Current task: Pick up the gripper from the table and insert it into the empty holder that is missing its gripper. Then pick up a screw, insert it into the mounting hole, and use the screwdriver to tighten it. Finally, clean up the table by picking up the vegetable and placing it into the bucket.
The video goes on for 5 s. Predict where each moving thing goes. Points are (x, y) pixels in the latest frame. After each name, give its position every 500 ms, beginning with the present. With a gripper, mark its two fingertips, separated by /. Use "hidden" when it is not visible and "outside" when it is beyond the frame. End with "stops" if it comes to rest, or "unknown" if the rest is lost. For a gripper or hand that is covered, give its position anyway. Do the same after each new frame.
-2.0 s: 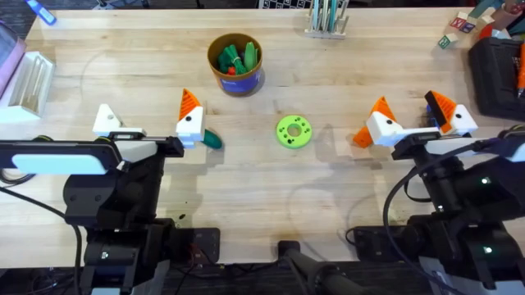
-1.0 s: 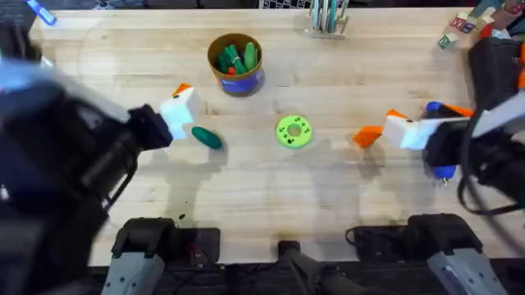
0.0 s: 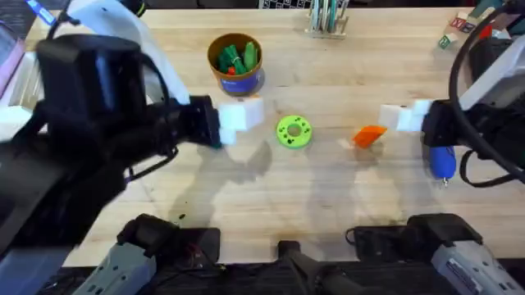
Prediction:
left gripper: (182, 92)/(259, 98) (192, 83)/(273, 96) (192, 89)/(269, 107) (191, 96)/(265, 118) (191, 102)/(262, 129) stops
right gripper: (386, 117)/(447, 113) (386, 117)/(447, 113) (386, 117)/(447, 113) (386, 117)/(447, 113) (386, 117)/(447, 113) (372, 128)/(429, 116) (361, 138)/(412, 119) (361, 145)/(398, 120) (365, 143)/(383, 125) (368, 139)/(376, 129) (373, 138)/(381, 127)

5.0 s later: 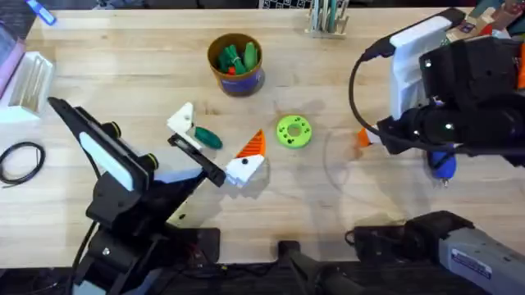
orange gripper finger piece: (372, 134) (344, 66) (282, 112) (252, 125) (237, 128) (227, 127) (227, 128) (230, 130) stops
left gripper: (191, 102)/(262, 129) (191, 102)/(262, 129) (210, 109)/(275, 147) (220, 115)/(281, 158) (218, 114)/(279, 155) (211, 111)/(274, 147) (223, 115)/(276, 151) (241, 121)/(281, 158) (255, 126)/(284, 164) stops
right gripper: (373, 138)/(381, 127) (348, 64)/(358, 57) (281, 112)/(284, 118) (253, 121)/(255, 131) (241, 123)/(244, 131) (231, 120)/(235, 128) (230, 114)/(235, 124) (231, 107)/(239, 118) (240, 94)/(250, 106) (273, 77)/(290, 84) (287, 136)/(300, 128)

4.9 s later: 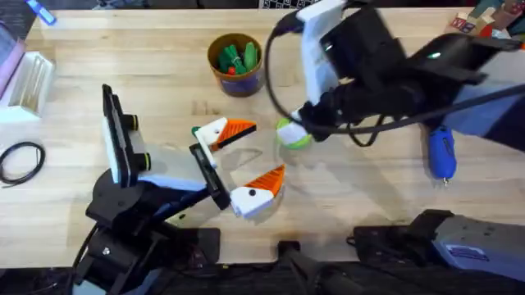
right gripper: (287, 135)/(301, 126) (288, 140)/(297, 133) (288, 141)/(291, 138) (292, 133)/(295, 129) (292, 94)/(295, 91) (236, 117)/(239, 114) (221, 124)/(225, 120) (217, 126)/(221, 122) (214, 128)/(218, 124) (215, 130)/(218, 127) (216, 133)/(219, 130)

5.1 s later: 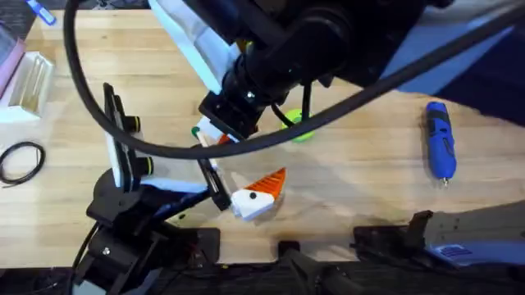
orange gripper finger piece: (232, 132) (232, 132) (232, 132) (232, 132) (232, 132) (232, 132) (235, 135) (247, 152) stops
small black screw: hidden hidden hidden hidden (217, 130) (217, 130) (220, 134) (229, 152) stops
left gripper: (257, 128)/(285, 167) (257, 128)/(285, 167) (257, 128)/(285, 167) (257, 127)/(286, 167) (257, 126)/(286, 166) (257, 126)/(286, 166) (259, 130)/(282, 163) (269, 144)/(271, 147) stops
right gripper: (216, 134)/(219, 130) (217, 134)/(220, 131) (215, 136)/(221, 130) (234, 134)/(247, 115) (252, 132)/(274, 100) (275, 165)/(295, 122) (291, 202)/(304, 148) (307, 173)/(327, 130) (356, 130)/(395, 111) (411, 124)/(459, 126) (415, 128)/(457, 127)

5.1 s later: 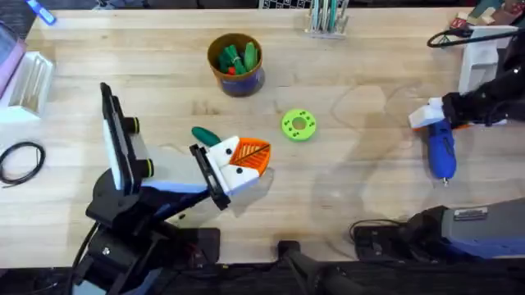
blue electric screwdriver: (441, 142) (439, 142) (445, 115) (425, 52) (314, 52) (243, 65) (230, 67) (228, 66) (227, 66) (228, 59) (251, 47)
right gripper: (413, 129)/(454, 127) (418, 125)/(448, 126) (432, 98)/(458, 98) (425, 20)/(447, 25) (304, 35)/(331, 10) (224, 66)/(250, 24) (210, 74)/(233, 33) (208, 75)/(231, 34) (207, 76)/(229, 35) (206, 68)/(232, 25) (231, 47)/(256, 11)

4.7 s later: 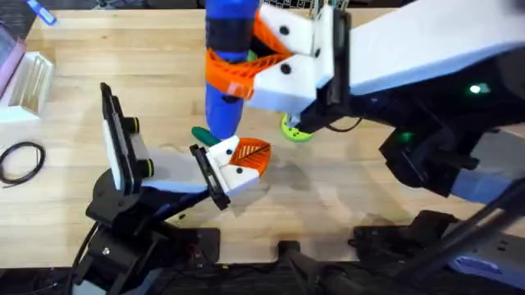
orange gripper finger piece: (247, 152) (247, 152) (247, 152) (247, 152) (247, 152) (233, 131) hidden hidden hidden (182, 152) (195, 131)
small black screw: (229, 152) (229, 152) (229, 152) (229, 152) (229, 152) (217, 130) hidden hidden hidden hidden hidden
blue electric screwdriver: (229, 54) (265, 43) (311, 64) (345, 87) stops
left gripper: (269, 144)/(271, 147) (269, 144)/(271, 147) (269, 144)/(271, 147) (269, 144)/(271, 147) (269, 144)/(271, 147) (257, 126)/(285, 167) (218, 122)/(262, 144) (179, 117)/(239, 121) (153, 147)/(212, 112) (185, 157)/(224, 125) (195, 135)/(211, 124)
right gripper: (206, 62)/(235, 18) (248, 36)/(271, 7) (292, 65)/(304, 39) (326, 93)/(328, 74) (323, 114)/(330, 64) (320, 79)/(361, 59) (319, 69)/(364, 49) (319, 59)/(368, 39) (318, 52)/(370, 34) stops

